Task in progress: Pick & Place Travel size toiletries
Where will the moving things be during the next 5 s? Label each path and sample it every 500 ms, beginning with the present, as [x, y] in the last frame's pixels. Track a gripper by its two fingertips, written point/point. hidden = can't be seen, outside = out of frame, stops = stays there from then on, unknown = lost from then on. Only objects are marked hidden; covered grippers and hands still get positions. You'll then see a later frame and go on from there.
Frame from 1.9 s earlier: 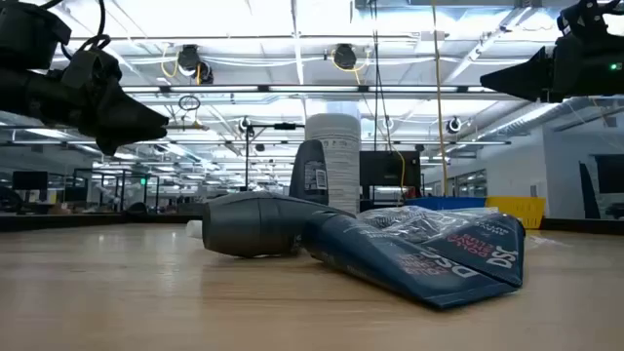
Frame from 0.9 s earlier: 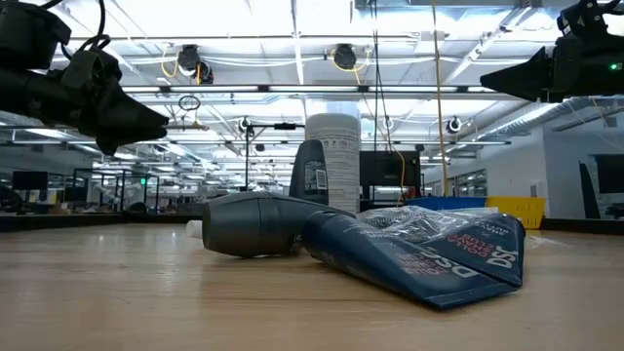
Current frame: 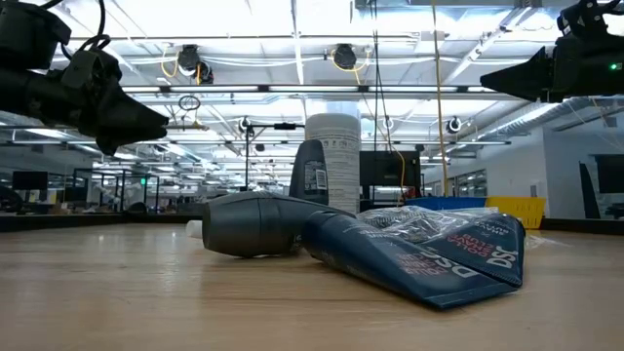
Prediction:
robot's left gripper: [170, 133]/[168, 122] [170, 133]/[168, 122] [170, 133]/[168, 121] [175, 84]/[172, 68] [178, 89]/[175, 73] [184, 113]/[183, 98] [188, 119]/[186, 104] stops
robot's right gripper: [481, 95]/[483, 96] [481, 87]/[483, 89] [486, 58]/[485, 71] [447, 54]/[445, 67] [352, 84]/[353, 92] [303, 105]/[310, 112] [293, 128]/[310, 135] [293, 135]/[309, 143] [286, 156]/[301, 163] [281, 160]/[296, 169] [284, 168]/[298, 175]

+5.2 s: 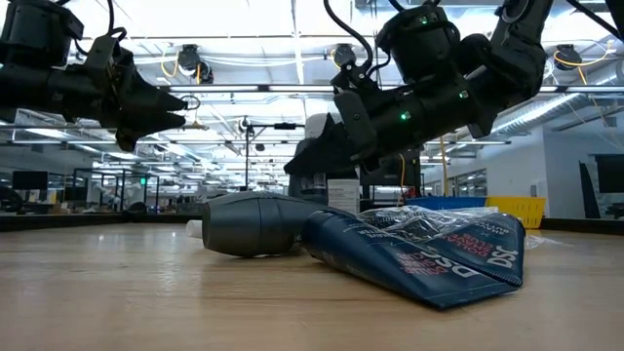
dark roll-on deodorant with barcode: [308, 189] [306, 186] [319, 150] [346, 92] [329, 61] [339, 65] [359, 58] [347, 57] [342, 50] stops
robot's left gripper: [188, 118]/[187, 104] [188, 118]/[187, 104] [188, 118]/[187, 103] [186, 106]/[182, 88] [230, 89]/[226, 73] [302, 67]/[304, 51] [311, 70]/[316, 56] [312, 62]/[317, 47] [310, 65]/[319, 39] [353, 78]/[368, 55] [371, 76]/[385, 57]
robot's right gripper: [287, 171]/[295, 176] [286, 166]/[291, 170] [299, 122]/[303, 127] [326, 68]/[330, 75] [311, 37]/[315, 44] [324, 43]/[328, 49] [343, 39]/[346, 46] [326, 29]/[328, 37] [324, 23]/[327, 32] [325, 24]/[327, 33] [326, 29]/[328, 38]

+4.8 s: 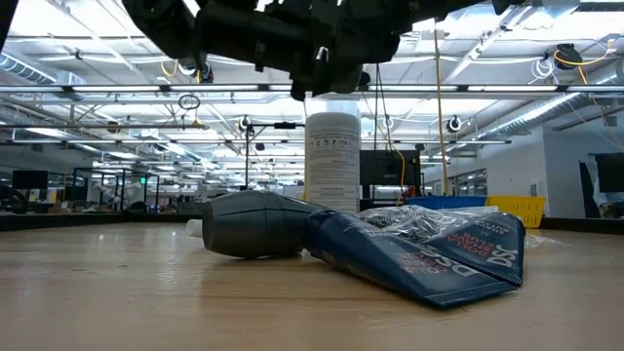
dark roll-on deodorant with barcode: [342, 50] [346, 54] [324, 62] [185, 28] hidden hidden hidden hidden hidden hidden hidden
robot's left gripper: [372, 73]/[389, 51] [372, 81]/[382, 68] [347, 104]/[355, 92] [232, 53]/[230, 31] outside outside outside stops

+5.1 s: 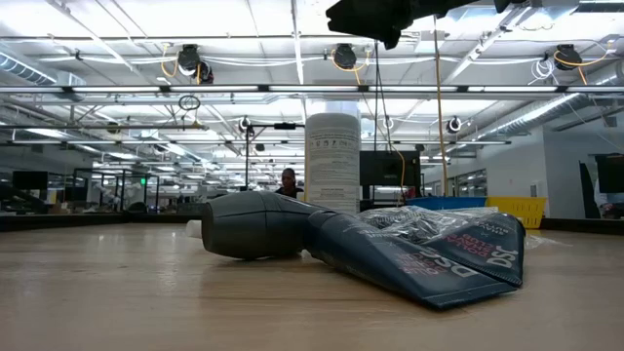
small white tube: [224, 230] [224, 230] [224, 230] [224, 230] [224, 230] [224, 230] [224, 230] [224, 230] [223, 230] [232, 182] [264, 56]
robot's left gripper: outside outside [76, 123]/[78, 79] [187, 168]/[205, 152] [181, 232]/[200, 227] [193, 233]/[211, 227] [191, 241]/[211, 237] [194, 249]/[214, 245] [184, 253]/[189, 253] [192, 209]/[194, 208] [246, 65]/[248, 63]

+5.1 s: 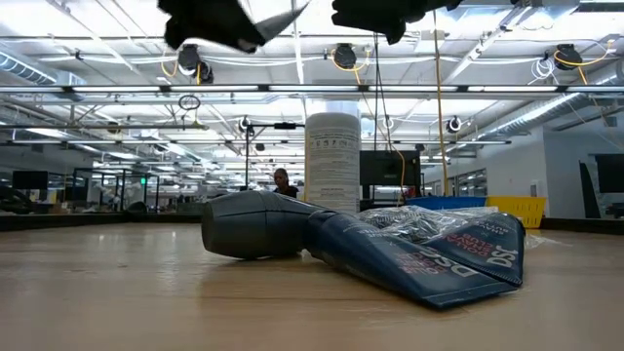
small white tube: [272, 27] [287, 7] [293, 9] [297, 12] [298, 13] [308, 31] [349, 72] [397, 116] [417, 144] [431, 168] [439, 183]
robot's left gripper: [262, 43]/[264, 40] [280, 22]/[282, 20] [286, 31]/[288, 29] [284, 33]/[287, 32] [282, 35]/[287, 33] [276, 42]/[285, 39] stops
robot's right gripper: [333, 8]/[333, 20] outside/[330, 5] outside outside/[314, 2] outside [320, 18]/[320, 18] [368, 52]/[368, 52] [403, 100]/[403, 100] [435, 141]/[435, 141] [442, 163]/[442, 163] [439, 169]/[441, 169]

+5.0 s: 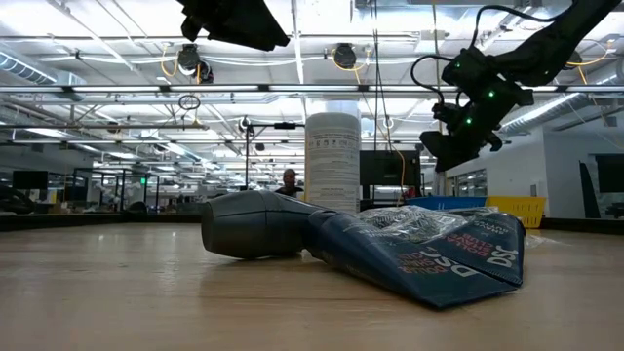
clear plastic bag with patterned contents: [441, 227] [441, 227] [441, 227] [441, 227] [441, 227] [441, 227] [441, 227] [438, 225] [431, 223] stops
robot's right gripper: [439, 169]/[441, 169] [435, 170]/[445, 168] [417, 170]/[426, 170] [417, 182]/[420, 186] [436, 196]/[438, 205] [444, 203]/[446, 215] [451, 203]/[452, 217] [439, 216]/[440, 231] [432, 203]/[431, 220] [435, 212]/[434, 223] [420, 211]/[420, 211]

